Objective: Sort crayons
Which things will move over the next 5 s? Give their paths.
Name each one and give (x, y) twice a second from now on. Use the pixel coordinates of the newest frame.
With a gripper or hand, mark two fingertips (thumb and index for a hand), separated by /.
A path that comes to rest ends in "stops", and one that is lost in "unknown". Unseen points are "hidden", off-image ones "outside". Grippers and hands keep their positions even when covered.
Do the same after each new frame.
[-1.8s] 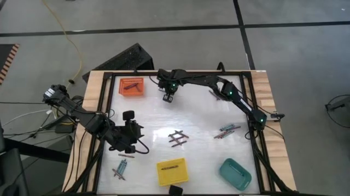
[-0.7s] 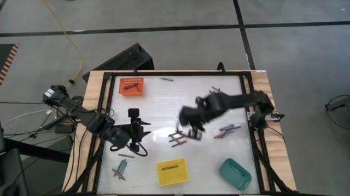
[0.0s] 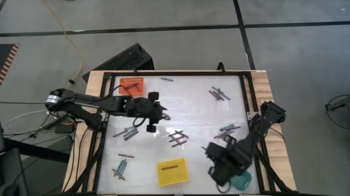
teal crayon: (208, 151) (222, 163) (232, 172) (234, 175) (234, 175) (234, 175) (234, 175) (234, 175) (234, 175) (234, 175) hidden
teal crayon: (167, 79) (167, 79) hidden hidden (167, 79) (167, 80) (167, 81) (168, 84) (170, 87) (170, 85) (174, 83)
yellow basket: (172, 171) (172, 171) (172, 171) (172, 171) (172, 171) (173, 171) (177, 171) (180, 171) (180, 171) (180, 171) (183, 170)
left gripper: (167, 109)/(166, 116) (172, 94)/(172, 102) (170, 82)/(169, 90) (167, 77)/(166, 85) (166, 76)/(165, 83) (165, 77)/(164, 82) (165, 79)/(165, 82) (166, 82)/(165, 84) (168, 84)/(167, 87) (167, 83)/(166, 85) (170, 80)/(168, 83)
right gripper: (212, 152)/(211, 154) (226, 165)/(224, 167) (235, 173)/(232, 175) (236, 176)/(234, 178) stops
human hand: outside outside outside (149, 188)/(148, 180) (148, 180)/(148, 169) (144, 178)/(146, 167) (146, 179)/(148, 169) (149, 183)/(153, 173) (154, 188)/(158, 177) (151, 183)/(154, 173) (152, 180)/(155, 170)

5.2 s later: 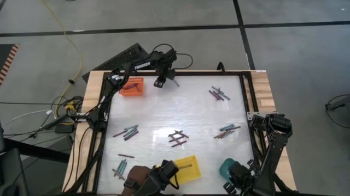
left gripper: (172, 78)/(169, 82) (173, 77)/(168, 83) (170, 77)/(165, 84) (160, 97)/(156, 104) (149, 120)/(146, 128) (139, 141)/(137, 149) (139, 141)/(137, 149) (139, 141)/(137, 150) (139, 142)/(137, 150) (139, 142)/(137, 150) (143, 140)/(140, 149)
right gripper: (237, 173)/(232, 177) (232, 168)/(227, 174) (209, 145)/(203, 152) (199, 121)/(194, 128) (191, 98)/(186, 104) (184, 77)/(180, 82) (183, 78)/(180, 81) (182, 79)/(179, 81) (180, 85)/(178, 87) (179, 95)/(177, 97) (187, 110)/(185, 112)

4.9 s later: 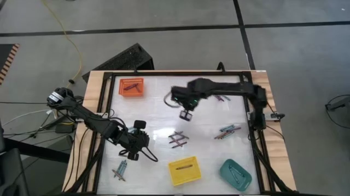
left gripper: (139, 142)/(137, 150) (151, 138)/(147, 146) (163, 134)/(158, 142) (174, 130)/(169, 138) (177, 130)/(171, 137) (178, 130)/(172, 137) stops
right gripper: (183, 103)/(180, 106) (199, 127)/(197, 130) (216, 151)/(214, 154) (232, 175)/(230, 177) stops

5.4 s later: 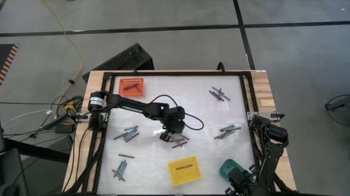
brown crayon: (177, 142) (176, 142) (176, 143) hidden hidden hidden hidden hidden (182, 174) stops
dark brown crayon: (177, 140) (177, 141) (177, 141) hidden hidden hidden hidden (171, 132) stops
left gripper: (177, 133)/(173, 137) (176, 136)/(173, 140) (175, 140)/(172, 144) (176, 142)/(173, 144) (177, 143)/(175, 146) (178, 144)/(177, 147) (180, 145)/(178, 148) (182, 164)/(181, 167) (182, 169)/(180, 173) (167, 162)/(164, 168) (147, 153)/(144, 160)
right gripper: (234, 175)/(230, 180) (234, 175)/(229, 180) (233, 175)/(228, 180) (233, 175)/(228, 180) (233, 175)/(228, 180) (233, 175)/(228, 180) (232, 175)/(227, 180) (230, 174)/(225, 180) (228, 173)/(223, 179) (223, 171)/(219, 178) (218, 170)/(214, 178)

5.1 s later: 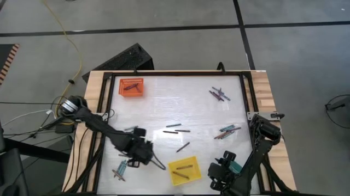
brown crayon: (126, 156) hidden hidden hidden hidden hidden hidden hidden hidden hidden (186, 173)
left gripper: (143, 151)/(140, 159) (135, 152)/(132, 159) (126, 154)/(124, 159) (128, 157)/(127, 161) (136, 159)/(135, 162) (161, 156)/(160, 159) (176, 164)/(175, 166) (179, 165)/(178, 168) (180, 167)/(179, 169) (183, 168)/(181, 171) (185, 167)/(182, 171)
right gripper: (217, 169)/(213, 177) (213, 167)/(209, 175) (209, 164)/(206, 172) (209, 164)/(206, 172) (209, 164)/(206, 172) (210, 164)/(206, 172) (213, 166)/(209, 174) (212, 166)/(208, 174) stops

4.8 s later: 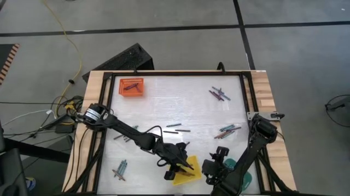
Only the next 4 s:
left gripper: (186, 170)/(183, 173) (183, 162)/(180, 168) (175, 151)/(172, 159) (165, 138)/(162, 147) (158, 133)/(157, 140) (157, 138)/(155, 144) stops
right gripper: (210, 164)/(206, 173) (211, 162)/(207, 170) (207, 155)/(203, 163) (200, 144)/(196, 153) (192, 128)/(189, 137) (184, 122)/(182, 131) (181, 126)/(180, 134) (182, 127)/(182, 134) (183, 129)/(183, 133)

